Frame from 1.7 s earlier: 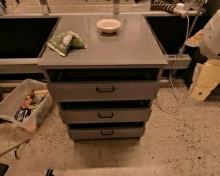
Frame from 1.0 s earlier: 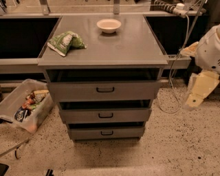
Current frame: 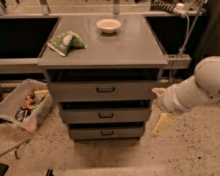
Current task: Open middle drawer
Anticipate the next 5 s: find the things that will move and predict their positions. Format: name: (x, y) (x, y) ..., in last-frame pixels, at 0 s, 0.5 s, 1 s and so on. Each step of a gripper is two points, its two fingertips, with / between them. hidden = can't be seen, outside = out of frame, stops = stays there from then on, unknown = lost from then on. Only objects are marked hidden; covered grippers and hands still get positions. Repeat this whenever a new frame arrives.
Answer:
robot gripper: (153, 90)/(153, 135) (148, 100)/(149, 144) (146, 107)/(145, 149) (133, 110)/(130, 148) (124, 111)/(119, 146) (122, 110)/(117, 144) (115, 105)/(112, 137) (109, 101)/(107, 131) (109, 103)/(107, 133) (110, 104)/(106, 134) (110, 103)/(106, 131)

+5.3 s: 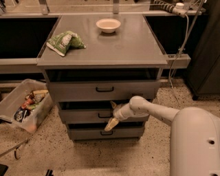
robot gripper: (111, 102)/(106, 130) (111, 102)/(107, 131) (112, 105)/(110, 132) (113, 108)/(113, 135) (114, 111)/(115, 137) (115, 111)/(117, 137) (118, 108)/(119, 135) (119, 108)/(119, 135) (119, 107)/(118, 135) (118, 106)/(117, 135) (117, 107)/(117, 135)

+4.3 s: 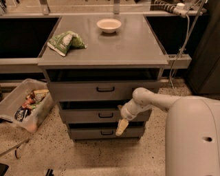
gray drawer with black handle: (106, 111) (106, 112) (106, 112) (106, 112) (106, 112) (106, 114) (106, 115) (106, 116) (106, 118) (106, 122) (106, 129)
robot gripper: (118, 106)/(118, 134) (117, 107)/(117, 135) (117, 107)/(116, 136) (117, 108)/(116, 137) (117, 108)/(116, 137) (117, 109)/(116, 139) (117, 110)/(116, 140) (117, 112)/(116, 141) (118, 116)/(117, 145) (119, 121)/(118, 151) (120, 129)/(120, 161)

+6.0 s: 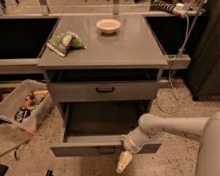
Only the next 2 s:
gray drawer with black handle: (106, 130) (106, 132) (107, 135) (107, 137) (107, 139)
robot gripper: (121, 136)/(119, 172) (124, 143)/(122, 174) (127, 150)/(125, 175) (127, 153)/(126, 175) (127, 156)/(127, 175)

